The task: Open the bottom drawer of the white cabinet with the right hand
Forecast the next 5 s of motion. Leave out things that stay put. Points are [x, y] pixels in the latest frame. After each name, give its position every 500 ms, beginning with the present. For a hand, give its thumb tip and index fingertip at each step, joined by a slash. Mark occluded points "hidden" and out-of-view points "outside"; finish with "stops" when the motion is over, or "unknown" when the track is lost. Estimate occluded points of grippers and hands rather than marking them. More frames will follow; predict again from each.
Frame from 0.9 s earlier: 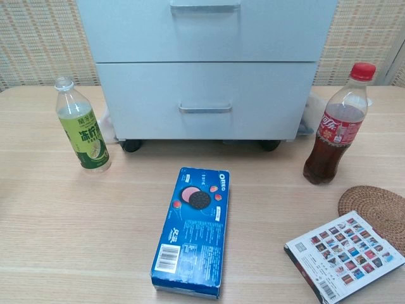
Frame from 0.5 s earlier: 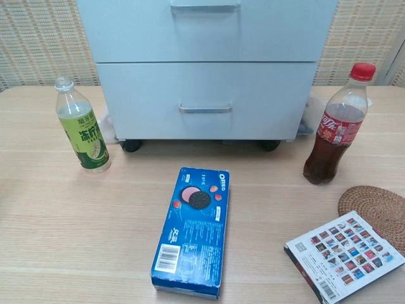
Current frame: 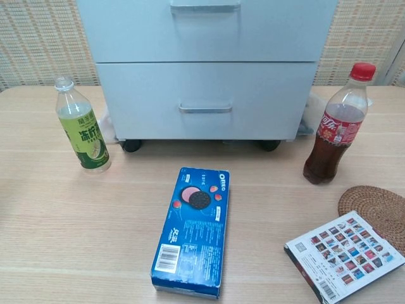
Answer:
white drawer with metal handle: [206, 100] [206, 100] [206, 100] [206, 100] [206, 100] [206, 102] [206, 106] [206, 111] [206, 117] [206, 119] [206, 126]
right robot hand: outside [346, 117]/[301, 81] [276, 118]/[242, 92] [252, 124]/[223, 103] [245, 126]/[218, 104] [243, 130]/[216, 109] [245, 138]/[216, 116] [251, 151]/[217, 127] [255, 163]/[219, 138] [261, 171]/[217, 142] [270, 185]/[220, 154]

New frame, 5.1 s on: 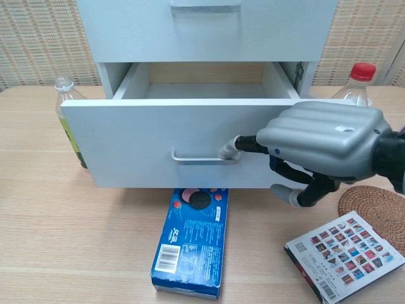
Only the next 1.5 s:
right robot hand: [271, 188]/[220, 156] [305, 182]/[249, 143] [335, 154]/[274, 106] outside

